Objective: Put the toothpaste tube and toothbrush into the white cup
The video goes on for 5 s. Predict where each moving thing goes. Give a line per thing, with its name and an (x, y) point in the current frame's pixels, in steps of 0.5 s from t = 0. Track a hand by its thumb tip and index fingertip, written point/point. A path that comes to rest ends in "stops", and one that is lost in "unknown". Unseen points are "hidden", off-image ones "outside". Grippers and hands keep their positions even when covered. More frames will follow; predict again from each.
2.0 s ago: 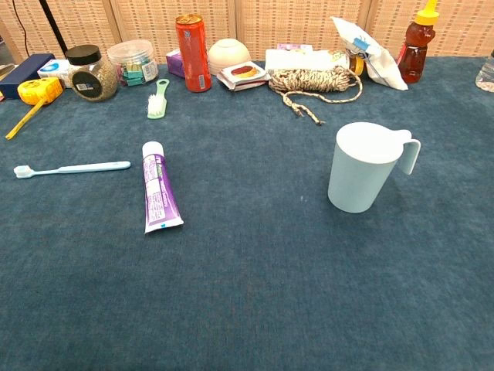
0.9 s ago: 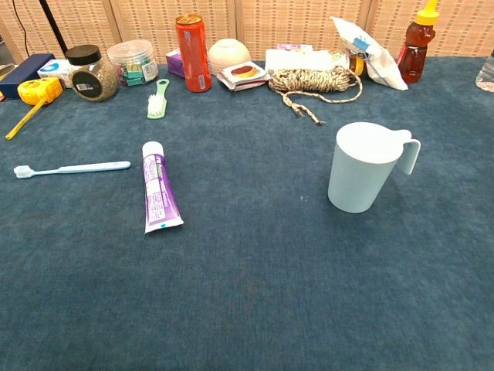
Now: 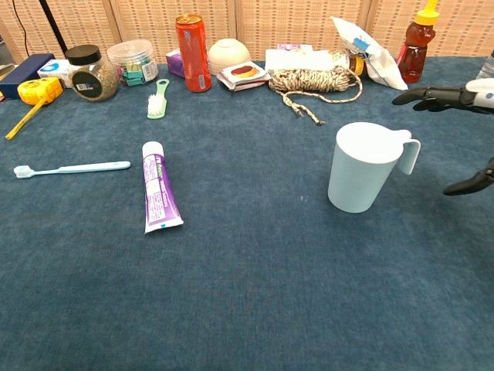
white cup with handle: (366, 165) (366, 165) (364, 172) (341, 155) (288, 127) (249, 143) (238, 157) stops
right robot hand: (445, 192)/(393, 102) (401, 192)/(356, 117) (378, 192)/(354, 130) (355, 178)/(333, 112) (299, 147)/(283, 85) (260, 162)/(244, 103) (250, 177)/(233, 118) (262, 181)/(232, 100) (350, 125)/(301, 15) outside outside

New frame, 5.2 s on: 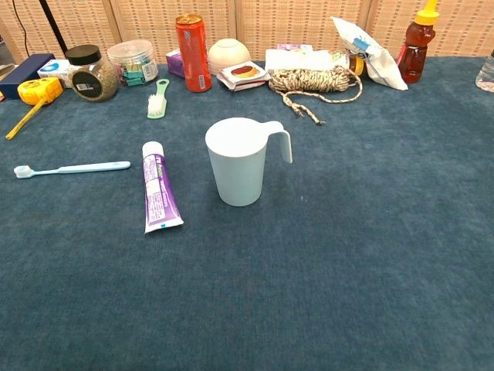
purple toothpaste tube: (159, 189) (159, 189) (159, 189) (159, 189) (151, 182) (134, 154) (114, 60) (169, 37) (238, 58) (241, 67) (216, 75)
left robot hand: outside (51, 181)/(129, 121) (108, 191)/(185, 152) (135, 196)/(191, 174) (138, 189)/(171, 177) (127, 165)/(153, 151) (111, 74)/(131, 57) (170, 48)/(183, 28) (244, 68)/(252, 47) (247, 81)/(256, 60) (220, 92)/(229, 71)

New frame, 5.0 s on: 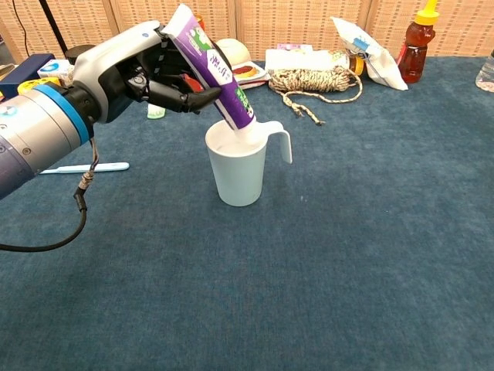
purple toothpaste tube: (216, 75) (224, 106) (250, 136) (247, 145) stops
left robot hand: (220, 92)/(229, 71) (220, 117)/(231, 85) (205, 109)/(216, 34) (132, 106)/(148, 35) (79, 163)/(105, 115) (92, 169)/(109, 144) (99, 169)/(111, 150) (102, 175)/(111, 154) (105, 173)/(112, 157) (107, 172)/(113, 160) (109, 172)/(115, 161)

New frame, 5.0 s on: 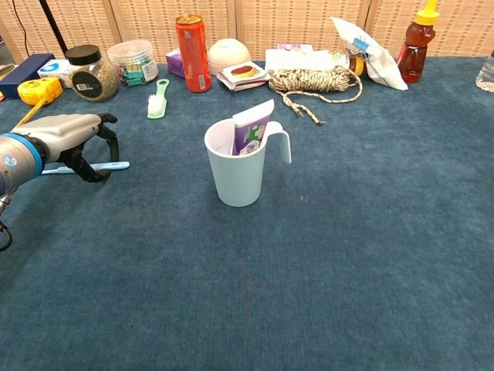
light blue toothbrush: (73, 169) (73, 162) (90, 134) (104, 105) (131, 52) (174, 38) (215, 59) (223, 87) (215, 118) (208, 131) (206, 138)
left robot hand: (110, 172)/(115, 162) (107, 164)/(113, 154) (106, 123)/(113, 112) (101, 87)/(109, 78) (113, 8)/(121, 5) (161, 3)/(170, 2) (207, 24)/(216, 16) (217, 57)/(225, 50) (216, 86)/(224, 60) (180, 58)/(195, 13) (107, 0)/(123, 0)

